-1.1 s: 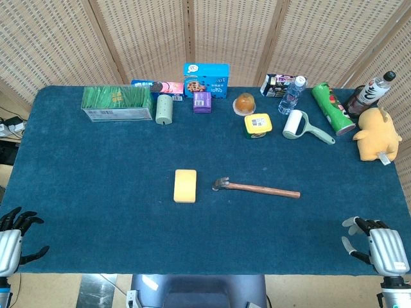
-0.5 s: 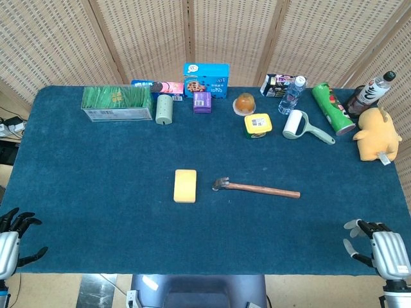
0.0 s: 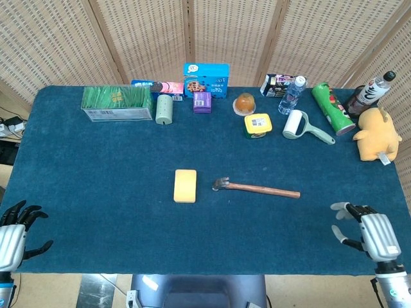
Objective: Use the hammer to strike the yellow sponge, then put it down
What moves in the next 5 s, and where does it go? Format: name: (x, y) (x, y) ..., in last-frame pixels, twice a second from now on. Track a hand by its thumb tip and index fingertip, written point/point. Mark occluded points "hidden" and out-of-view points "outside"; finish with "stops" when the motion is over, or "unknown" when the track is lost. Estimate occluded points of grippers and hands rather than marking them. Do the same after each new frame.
wooden-handled claw hammer: (254, 189) (254, 189) (254, 189) (254, 189) (252, 185) (234, 177) (233, 180) (224, 186) (219, 190) (221, 181) (230, 180)
left hand: (53, 241)/(48, 216) (48, 238)/(44, 214) (42, 239)/(37, 215) (36, 243)/(30, 218) (32, 245)/(25, 221) (34, 246)/(27, 222) (32, 249)/(25, 225) (30, 250)/(23, 227) (29, 249)/(21, 225) (32, 250)/(25, 226) (33, 250)/(27, 226)
right hand: (333, 226)/(331, 207) (289, 208)/(284, 178) (266, 198)/(260, 172) (256, 195)/(252, 177) (242, 186)/(244, 176) (229, 179)/(234, 171) (222, 180)/(227, 172) (215, 188)/(215, 180) (209, 193)/(208, 185) (210, 183)/(213, 175) (219, 182)/(221, 174)

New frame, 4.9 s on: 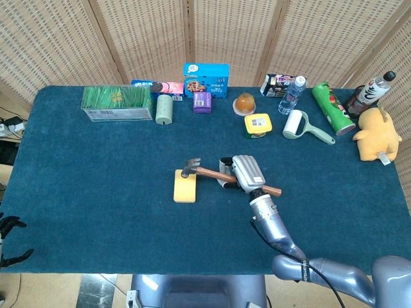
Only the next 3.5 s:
wooden-handled claw hammer: (229, 178) (232, 186) (238, 184) (266, 187) (274, 195) stops
left hand: (33, 250)/(27, 226) (33, 250)/(27, 227) (39, 249)/(34, 225) (41, 250)/(36, 225) (42, 250)/(37, 226) (41, 252)/(36, 227) (35, 247)/(29, 223) (33, 243)/(27, 219)
right hand: (218, 180)/(222, 172) (223, 189)/(220, 181) (226, 186)/(226, 178) (253, 188)/(254, 180) (262, 195)/(262, 183) (263, 197)/(257, 164) (281, 186)/(284, 180) (329, 213)/(335, 215)

